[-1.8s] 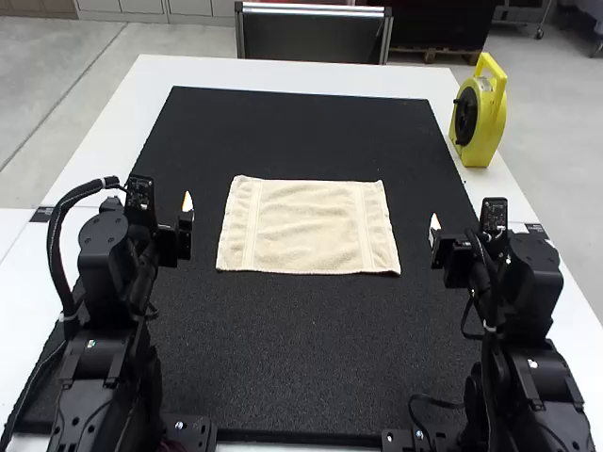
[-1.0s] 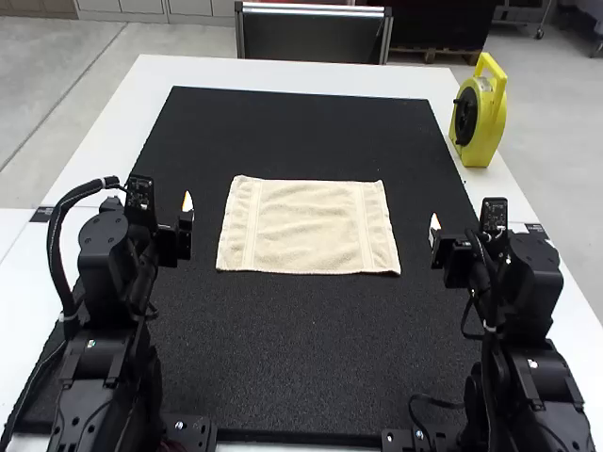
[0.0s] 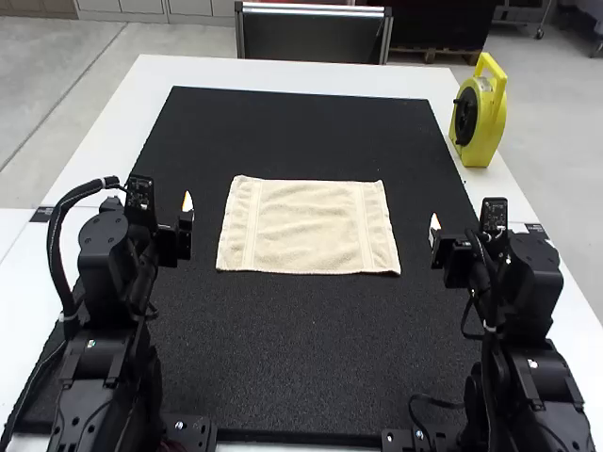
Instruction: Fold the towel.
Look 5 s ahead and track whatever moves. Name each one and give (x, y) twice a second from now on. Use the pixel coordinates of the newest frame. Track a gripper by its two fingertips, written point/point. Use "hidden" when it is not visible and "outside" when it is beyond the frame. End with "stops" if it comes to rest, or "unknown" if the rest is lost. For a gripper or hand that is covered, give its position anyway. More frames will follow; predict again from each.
robot's left gripper: (136, 189)/(187, 194) (139, 189)/(189, 194) (139, 172)/(189, 180) (138, 158)/(189, 167) (146, 124)/(195, 131) (153, 169)/(195, 171) (163, 193)/(203, 195) (172, 202)/(210, 206) (186, 182)/(222, 187) (198, 184)/(232, 186) (202, 174)/(234, 176)
robot's right gripper: (438, 214)/(484, 209) (438, 213)/(484, 209) (439, 212)/(487, 205) (455, 178)/(506, 172) (464, 145)/(510, 148) (445, 195)/(484, 200) (437, 196)/(475, 196) (413, 202)/(447, 197) (402, 192)/(435, 186) (390, 190)/(420, 186) (387, 177)/(415, 173)

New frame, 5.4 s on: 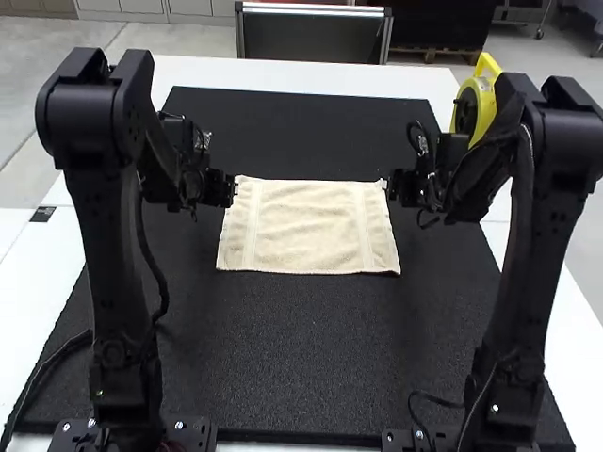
robot's left gripper: (207, 181)/(238, 182) (215, 175)/(243, 177) (219, 170)/(247, 173) (222, 173)/(249, 175) (230, 176)/(256, 179) (230, 171)/(257, 173) (232, 172)/(255, 174) (230, 172)/(249, 173) (239, 177)/(239, 177) (235, 175)/(245, 175) (235, 175)/(248, 176)
robot's right gripper: (384, 175)/(411, 172) (380, 175)/(406, 172) (374, 176)/(399, 173) (372, 177)/(396, 174) (371, 176)/(395, 173) (370, 176)/(394, 173) (370, 175)/(392, 173) (372, 174)/(387, 173) (379, 175)/(379, 175) stops

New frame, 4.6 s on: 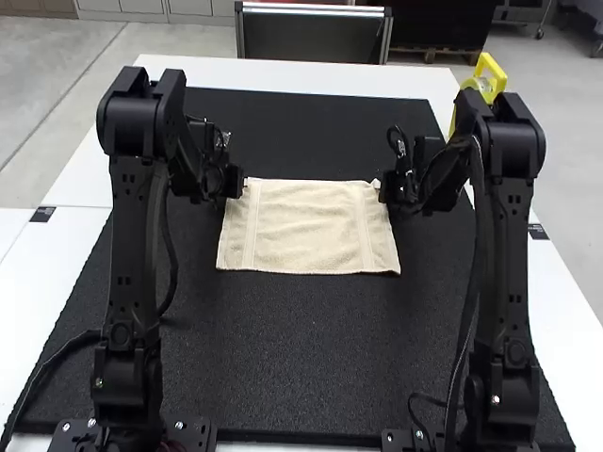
robot's left gripper: (235, 175)/(247, 176) (235, 175)/(248, 176) (237, 176)/(237, 176) (237, 176)/(237, 176) (237, 175)/(237, 175) (234, 161)/(234, 161) (232, 172)/(232, 172) (230, 159)/(230, 159) (229, 167)/(229, 167) (227, 163)/(227, 163) (225, 169)/(225, 169)
robot's right gripper: (378, 176)/(378, 176) (378, 176)/(378, 176) (378, 176)/(378, 176) (378, 175)/(378, 175) (377, 176)/(377, 176) (377, 176)/(377, 176) (379, 165)/(379, 165) (379, 170)/(379, 170) (387, 164)/(387, 164) (388, 158)/(388, 158) (391, 162)/(391, 162)

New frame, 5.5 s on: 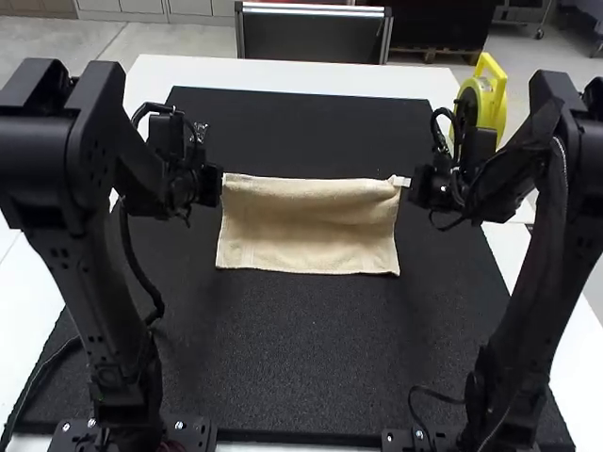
beige towel: (308, 225) (309, 230) (309, 236) (309, 244) stops
robot's left gripper: (224, 174)/(224, 174) (222, 182)/(222, 182) (221, 200)/(221, 200) (221, 217)/(221, 217) (220, 226)/(220, 226) (219, 227)/(219, 227) (220, 234)/(220, 234) (219, 230)/(219, 230) (216, 227)/(220, 228) (212, 226)/(221, 229) (211, 232)/(221, 234)
robot's right gripper: (398, 174)/(398, 174) (400, 177)/(400, 177) (399, 193)/(399, 193) (400, 206)/(400, 206) (399, 214)/(400, 214) (398, 223)/(398, 223) (398, 221)/(398, 221) (398, 227)/(398, 227) (399, 227)/(400, 227) (395, 225)/(412, 227) (396, 226)/(421, 230)

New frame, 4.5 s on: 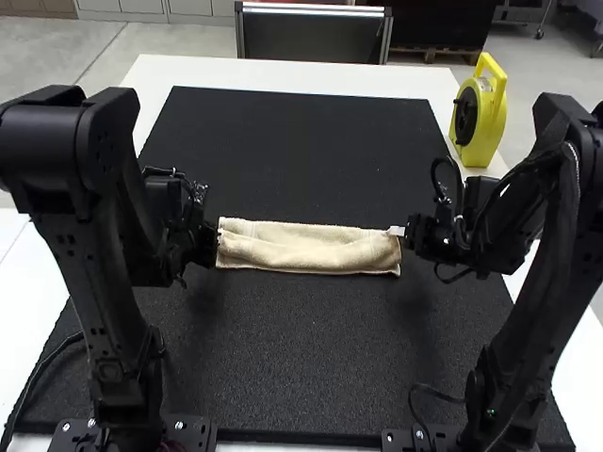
robot's left gripper: (212, 226)/(221, 229) (211, 232)/(221, 234) (211, 230)/(221, 233) (210, 229)/(221, 232) (211, 229)/(221, 232) (211, 232)/(221, 235) (211, 233)/(221, 236) (212, 237)/(221, 240) stops
robot's right gripper: (395, 225)/(412, 227) (396, 226)/(421, 230) (394, 227)/(418, 230) (399, 216)/(416, 218) (402, 198)/(411, 201) (401, 194)/(416, 199) (403, 216)/(420, 220) (402, 253)/(420, 255) (401, 267)/(419, 267) (398, 282)/(416, 284) (390, 282)/(407, 282)

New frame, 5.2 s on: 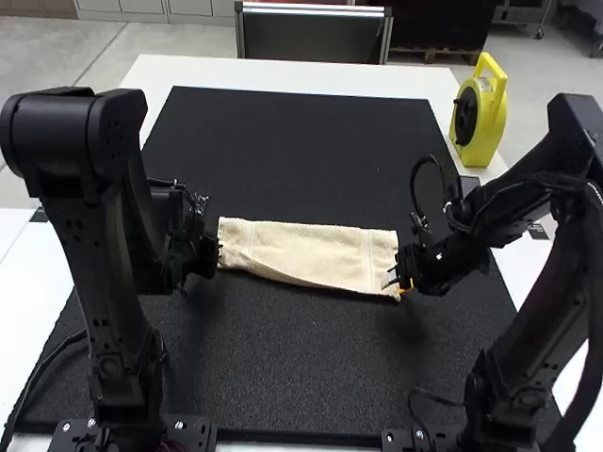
robot's right gripper: (385, 279)/(402, 278) (385, 275)/(402, 275) (390, 269)/(407, 269) (389, 274)/(406, 275) (389, 274)/(405, 274) (395, 275)/(402, 275) (390, 275)/(390, 275) (387, 284)/(387, 284) (397, 262)/(397, 262) (398, 243)/(398, 243) (406, 225)/(406, 225)

